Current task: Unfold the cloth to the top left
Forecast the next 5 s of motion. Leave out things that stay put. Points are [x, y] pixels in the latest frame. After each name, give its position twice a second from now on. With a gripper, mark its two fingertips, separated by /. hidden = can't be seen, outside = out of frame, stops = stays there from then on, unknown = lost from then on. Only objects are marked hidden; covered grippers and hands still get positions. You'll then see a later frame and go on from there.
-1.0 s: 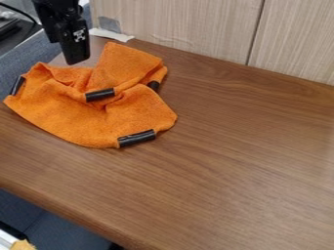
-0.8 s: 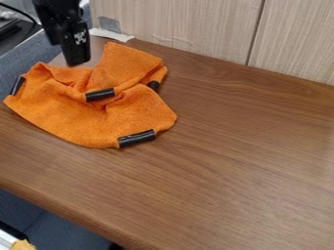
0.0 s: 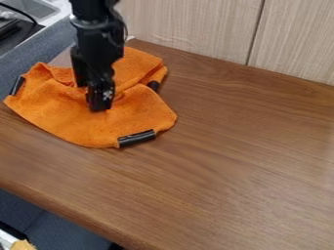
orange cloth with black tape: [97, 98] [98, 99] [100, 101] [101, 102] [101, 93] [102, 89] [101, 91] [99, 95] stops
black robot gripper: [101, 109]/[85, 85] [101, 114]/[91, 99] [100, 113]/[96, 106] [97, 88]/[93, 83] [95, 43]/[90, 39] [92, 34]/[87, 30] [87, 40]/[81, 36] [85, 53]/[74, 47] [90, 56]/[66, 44] [92, 49]/[67, 38] [92, 20]/[68, 10]

